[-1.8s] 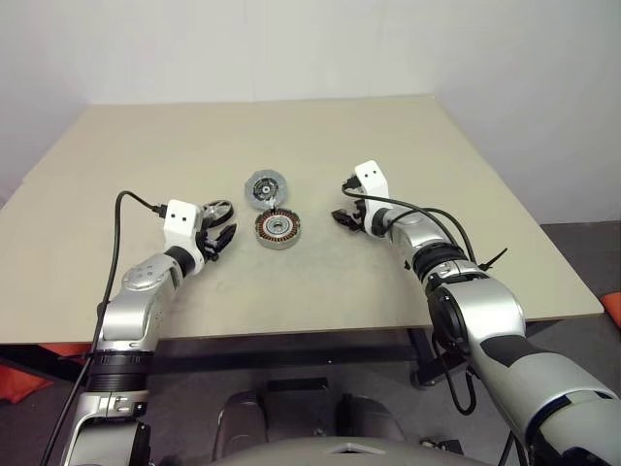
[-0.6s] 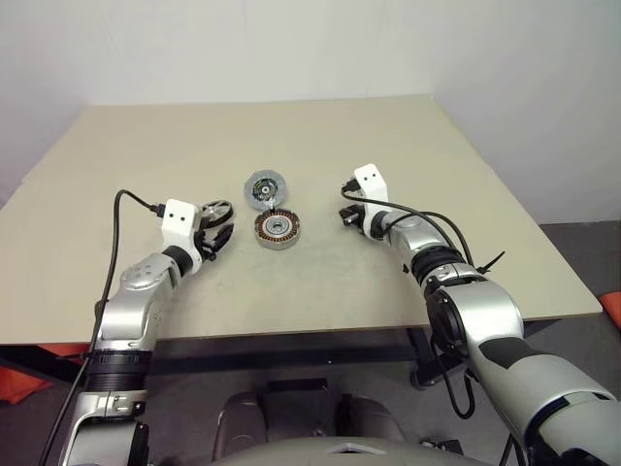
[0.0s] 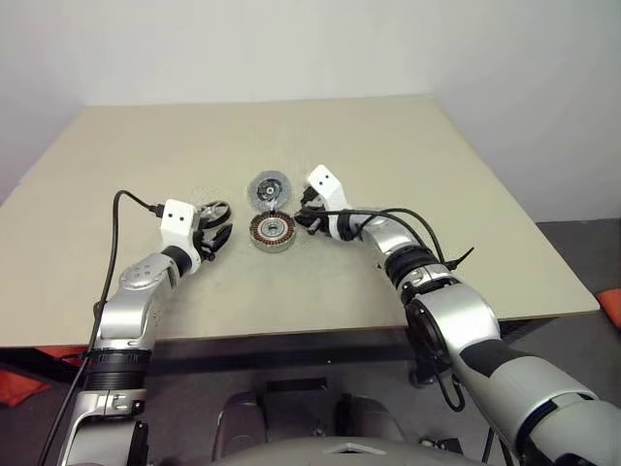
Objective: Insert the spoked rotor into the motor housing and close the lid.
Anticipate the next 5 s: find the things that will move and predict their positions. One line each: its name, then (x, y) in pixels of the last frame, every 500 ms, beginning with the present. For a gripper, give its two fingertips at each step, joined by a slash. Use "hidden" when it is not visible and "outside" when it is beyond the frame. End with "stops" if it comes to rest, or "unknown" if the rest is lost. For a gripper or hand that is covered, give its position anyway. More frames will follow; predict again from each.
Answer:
motor housing with copper coils: (273, 231) (259, 238) stops
right gripper: (293, 218)/(297, 213) (278, 207)/(284, 200) (322, 191)/(327, 186) (274, 223)/(279, 217) (259, 234)/(266, 228) (256, 237)/(263, 230) (254, 237)/(262, 229) (256, 236)/(264, 228) (254, 240)/(263, 224) (252, 240)/(262, 225) (253, 235)/(260, 227)

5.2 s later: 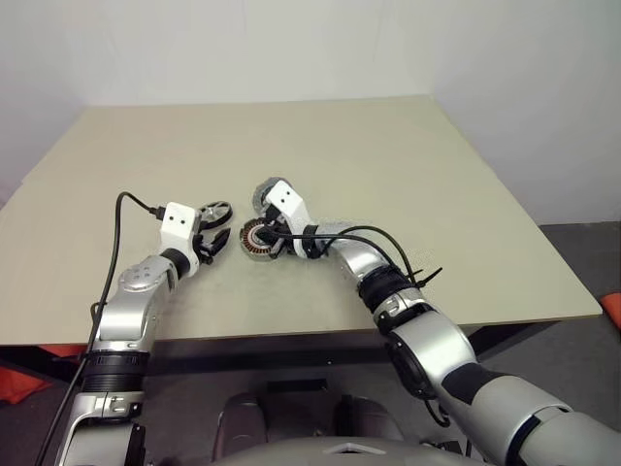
right gripper: (254, 233)/(260, 228) (253, 235)/(259, 230) (245, 221)/(251, 217) (254, 233)/(260, 228) (251, 206)/(257, 201) (251, 207)/(257, 203) (251, 209)/(257, 204) (255, 232)/(261, 227) (254, 223)/(260, 219) (251, 228)/(257, 223) (258, 235)/(264, 230)

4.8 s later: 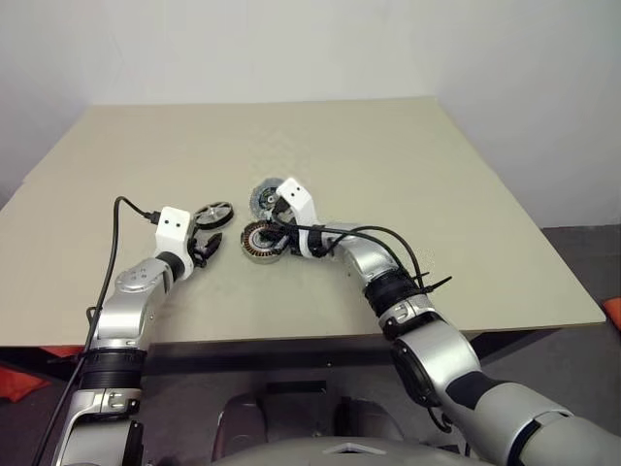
spoked metal rotor: (213, 216) (214, 216) (217, 215) (217, 215) (216, 215) (216, 214) (220, 214) (222, 215) (224, 214) (227, 212) (235, 198)
left gripper: (222, 232)/(199, 226) (222, 232)/(199, 226) (222, 233)/(199, 226) (222, 234)/(199, 227) (213, 226)/(191, 224) (203, 217)/(188, 219) (210, 208)/(202, 209) (214, 207)/(206, 206) (216, 211)/(210, 209) (216, 214)/(211, 211) (220, 204)/(215, 202)
right gripper: (258, 233)/(264, 228) (257, 237)/(263, 232) (264, 231)/(270, 226) (263, 232)/(269, 227) (262, 223)/(268, 218) (262, 209)/(267, 204) (261, 208)/(267, 203) (262, 207)/(267, 202) (262, 206)/(268, 201) (265, 197)/(271, 192) (281, 178)/(286, 174)

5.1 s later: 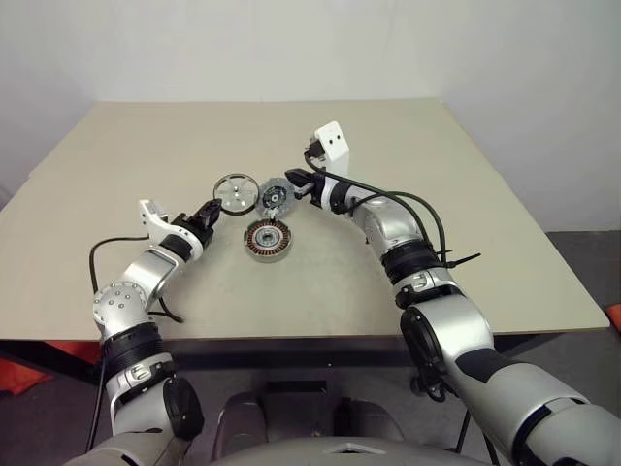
spoked metal rotor: (237, 194) (257, 215) (276, 229) (281, 228) (273, 227) (272, 231) (271, 233) (270, 235) stops
left gripper: (221, 202)/(216, 199) (242, 221)/(237, 217) (260, 233)/(255, 229) (267, 233)/(261, 228) (257, 233)/(251, 229) (254, 234)/(248, 230) (247, 219)/(241, 216) (240, 204)/(234, 202) (235, 201)/(229, 200) (232, 211)/(226, 209) (227, 209)/(212, 209)
right gripper: (284, 174)/(290, 170) (290, 170)/(296, 166) (293, 167)/(298, 163) (291, 168)/(296, 164) (290, 169)/(295, 165) (290, 169)/(295, 165) (289, 171)/(294, 167) (289, 172)/(293, 168) (283, 188)/(288, 183) (272, 225)/(277, 220) (280, 242)/(284, 236)

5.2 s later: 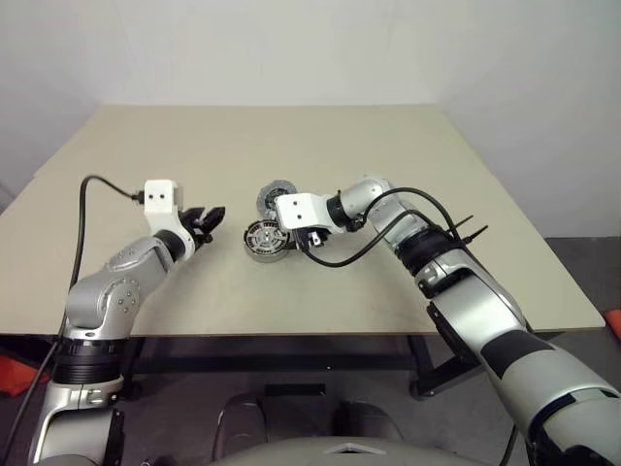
spoked metal rotor: (267, 238) (264, 237) (264, 237) (264, 237) (266, 234) (269, 231) (272, 228) (281, 238) (286, 244) (277, 236) (278, 236)
motor housing with copper coils: (267, 241) (264, 241) (264, 241) (264, 241) (266, 238) (269, 235) (273, 232) (281, 242) (286, 248) (278, 241) (279, 240)
round gray motor lid: (278, 200) (275, 199) (274, 199) (275, 199) (285, 202) (298, 206) (310, 208) (319, 213) (325, 217) (319, 213) (319, 216)
left gripper: (225, 207)/(205, 208) (238, 211)/(216, 203) (237, 223)/(218, 220) (229, 232)/(210, 230) (229, 233)/(210, 231) (229, 234)/(209, 232) (229, 234)/(210, 232) (230, 238)/(211, 236) (231, 242)/(213, 240) (237, 245)/(218, 243) (240, 247)/(221, 244)
right gripper: (285, 247)/(288, 240) (274, 259)/(278, 248) (276, 261)/(278, 245) (278, 257)/(279, 241) (282, 257)/(281, 232) (282, 258)/(279, 226) (284, 258)/(280, 220) (283, 267)/(282, 230) (281, 272)/(282, 235) (275, 264)/(275, 227) (273, 259)/(275, 225)

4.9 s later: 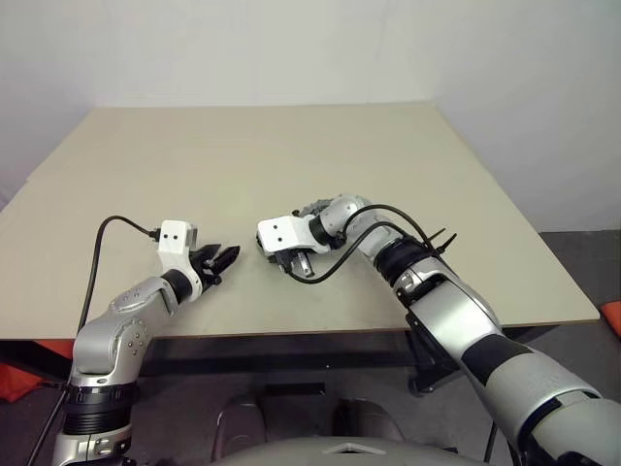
left gripper: (240, 247)/(221, 244) (241, 247)/(222, 244) (241, 248)/(222, 245) (241, 248)/(222, 245) (243, 248)/(225, 246) (245, 249)/(227, 247) (254, 254)/(237, 253) (257, 256)/(239, 254) (255, 254)/(236, 252) (256, 254)/(238, 252) (259, 256)/(241, 254)
right gripper: (272, 261)/(274, 226) (281, 252)/(279, 222) (275, 253)/(275, 223) (267, 254)/(269, 224) (265, 249)/(267, 226) (278, 268)/(278, 239) (277, 261)/(274, 233) (279, 260)/(275, 232) stops

